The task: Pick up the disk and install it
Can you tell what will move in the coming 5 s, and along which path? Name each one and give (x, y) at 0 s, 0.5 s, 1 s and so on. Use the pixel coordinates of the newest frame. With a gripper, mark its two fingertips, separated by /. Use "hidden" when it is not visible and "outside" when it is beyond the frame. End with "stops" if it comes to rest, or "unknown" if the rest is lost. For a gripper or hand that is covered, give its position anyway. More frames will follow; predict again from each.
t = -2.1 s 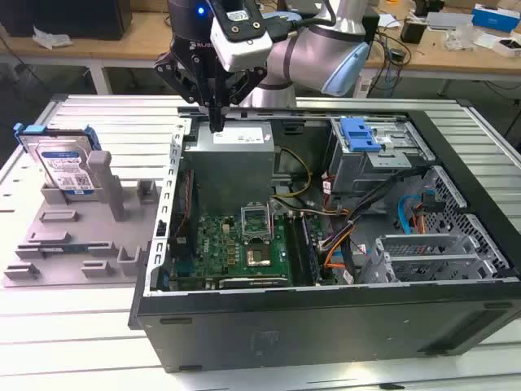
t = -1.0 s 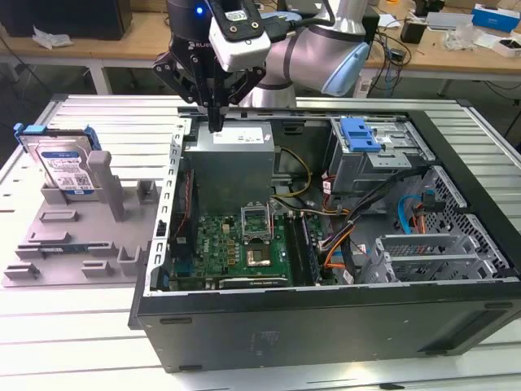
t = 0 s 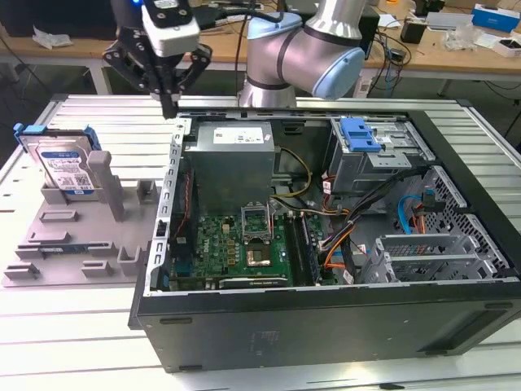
gripper: (170, 114)/(170, 114) (154, 112)/(154, 112) (136, 108)/(136, 108) (121, 106)/(121, 106) (107, 104)/(107, 104) (93, 103)/(93, 103) (78, 102)/(77, 102) (70, 102)/(70, 102) stops

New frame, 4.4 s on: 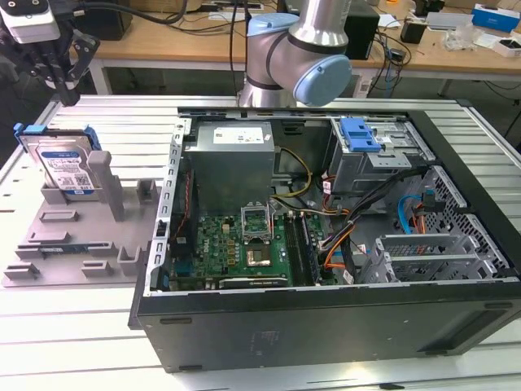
gripper: (70, 102)/(70, 102) (70, 102)/(70, 102) (70, 102)/(70, 102) (69, 102)/(69, 102) (69, 102)/(68, 102) (68, 102)/(68, 102) (67, 103)/(67, 103) (75, 101)/(58, 105) (79, 99)/(52, 107) stops

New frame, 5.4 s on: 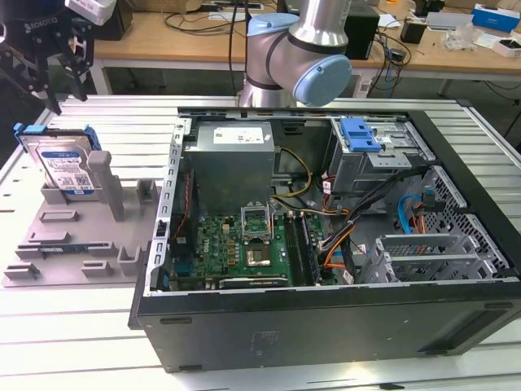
gripper: (78, 99)/(54, 110) (77, 99)/(56, 111) (76, 99)/(57, 112) (75, 99)/(58, 113) (74, 100)/(60, 114) (74, 100)/(62, 114) (74, 100)/(62, 114) (74, 100)/(63, 114) (75, 99)/(65, 113) (69, 99)/(59, 113) (58, 102)/(48, 116)

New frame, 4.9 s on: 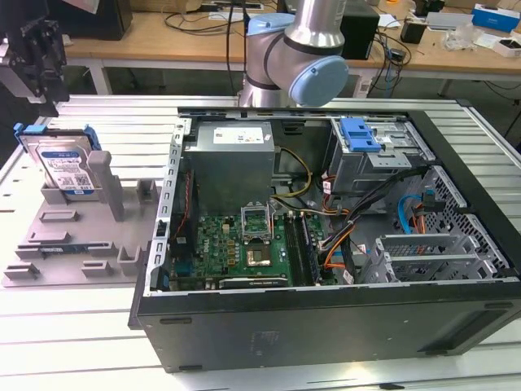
gripper: (60, 101)/(49, 115) (53, 105)/(43, 120) (47, 109)/(38, 124) (45, 112)/(37, 126) (42, 113)/(35, 128) (42, 116)/(34, 130) (42, 116)/(34, 130) (42, 118)/(34, 132) stops

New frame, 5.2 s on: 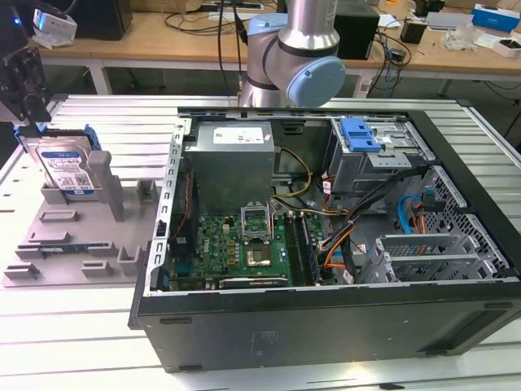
gripper: (42, 121)/(33, 136) (43, 123)/(34, 138) (44, 125)/(34, 139) (45, 126)/(35, 141) (45, 128)/(36, 143) (46, 130)/(37, 144) (46, 131)/(37, 146) (47, 132)/(38, 147) (48, 134)/(39, 149) stops

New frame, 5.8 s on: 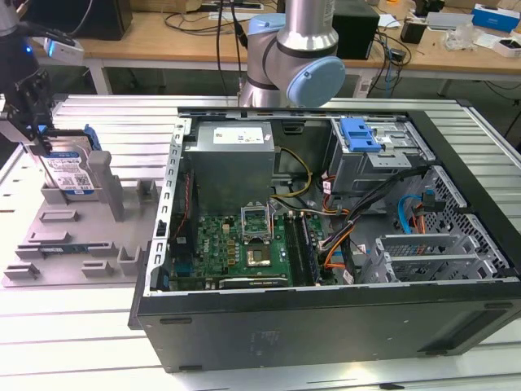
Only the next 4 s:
hard disk in blue caddy: (64, 163) (64, 163) (64, 163) (64, 163) (64, 163) (64, 163) (64, 163) (62, 156) (59, 149)
gripper: (50, 139)/(42, 154) (50, 142)/(43, 153) (50, 142)/(43, 153) (49, 144)/(42, 155) (49, 144)/(42, 156) (49, 145)/(43, 155) (49, 145)/(43, 155) (46, 140)/(40, 150) (41, 130)/(35, 140)

